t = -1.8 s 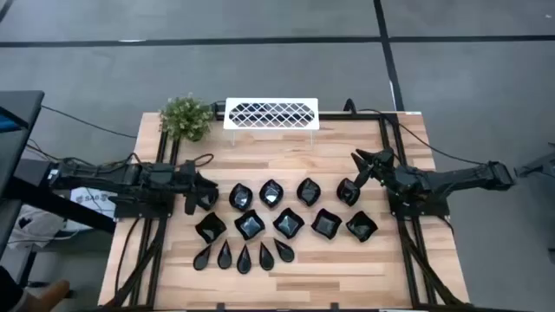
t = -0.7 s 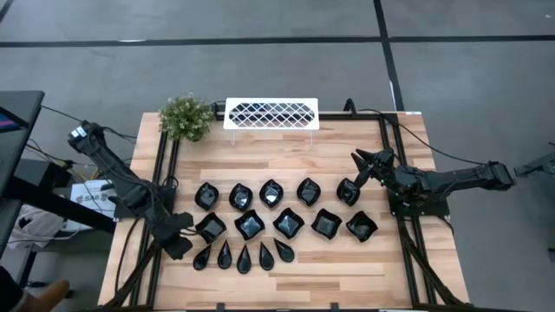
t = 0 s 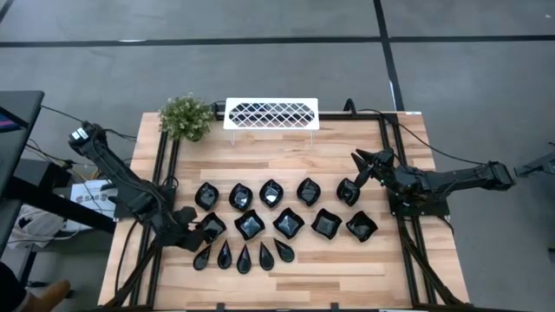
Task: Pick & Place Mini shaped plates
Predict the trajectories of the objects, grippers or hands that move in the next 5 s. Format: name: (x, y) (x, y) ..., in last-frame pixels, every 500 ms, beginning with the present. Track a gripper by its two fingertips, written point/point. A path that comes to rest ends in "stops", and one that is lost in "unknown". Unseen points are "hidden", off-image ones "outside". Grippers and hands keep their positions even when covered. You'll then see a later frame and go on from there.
black teardrop mini plate: (202, 258) (202, 258) (202, 258) (202, 258) (202, 258) (203, 258) (204, 258) (208, 250) (214, 236) (228, 200) (245, 149)
left gripper: (200, 246)/(206, 241) (198, 257)/(205, 253) (197, 257)/(204, 254) (196, 259)/(203, 256) (195, 261)/(202, 258) (197, 260)/(202, 258) (199, 259)/(202, 258) (204, 251)/(206, 249) (211, 236)/(212, 234) (226, 200)/(227, 197) (243, 149)/(243, 146)

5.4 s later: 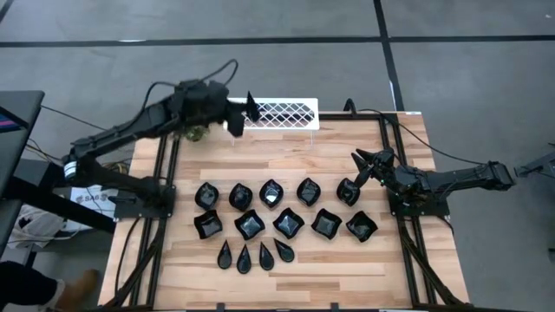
black teardrop mini plate: (251, 108) (246, 103) (241, 101) (238, 113) (237, 114) (237, 112) (237, 112) stops
left gripper: (250, 108)/(250, 106) (244, 104)/(245, 101) (239, 102)/(240, 100) (234, 113)/(236, 111) (233, 114)/(235, 112) (233, 112)/(234, 110) (233, 112)/(235, 111) stops

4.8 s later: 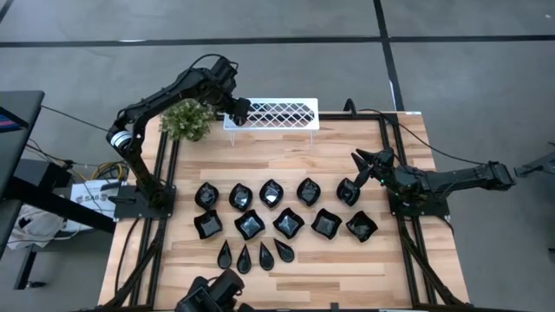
left gripper: (232, 118)/(239, 114) (224, 124)/(231, 119) (212, 162)/(216, 155) (210, 208)/(213, 200) (214, 241)/(220, 235) (215, 250)/(222, 245) (216, 253)/(223, 248) (216, 256)/(224, 251) (217, 257)/(224, 252) stops

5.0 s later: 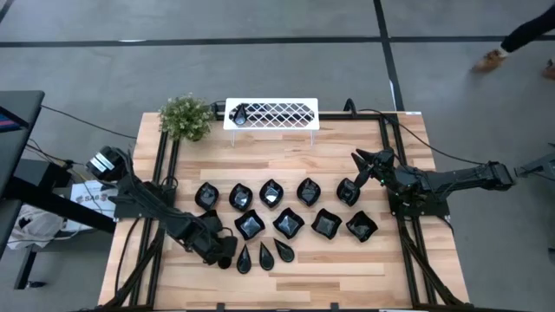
black teardrop mini plate: (225, 256) (225, 256) (227, 257) (224, 261) (231, 238) (246, 185) (241, 139) (236, 105) (237, 99) (238, 103) (238, 108)
left gripper: (218, 260)/(225, 256) (219, 260)/(225, 256) (222, 258)/(225, 257) (219, 260)/(222, 258) (227, 236)/(228, 233) (241, 184)/(242, 181) (237, 139)/(237, 136) (232, 104)/(232, 102) (233, 100)/(235, 98) (234, 105)/(236, 103) (234, 110)/(236, 108)

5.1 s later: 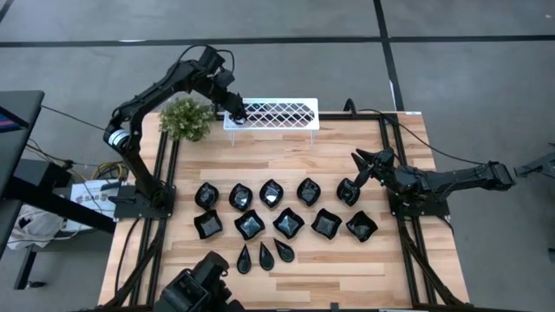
left gripper: (234, 111)/(236, 109) (234, 111)/(236, 109) (234, 111)/(236, 109) (234, 112)/(236, 110) (235, 112)/(237, 111) (234, 113)/(237, 111) (232, 114)/(239, 110) (229, 111)/(237, 107) (222, 130)/(229, 124) (220, 169)/(224, 163) (226, 216)/(231, 208)

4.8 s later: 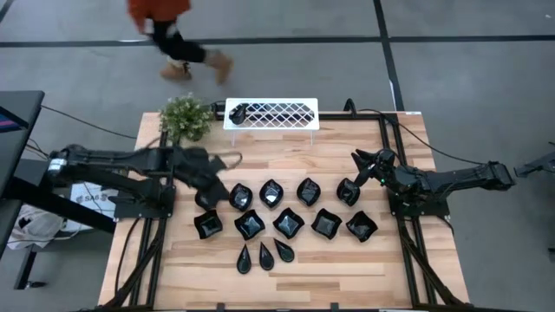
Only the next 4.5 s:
left gripper: (223, 198)/(226, 191) (231, 242)/(237, 235) (235, 252)/(242, 247) (238, 258)/(245, 254) (238, 260)/(245, 255) (238, 261)/(245, 257) stops

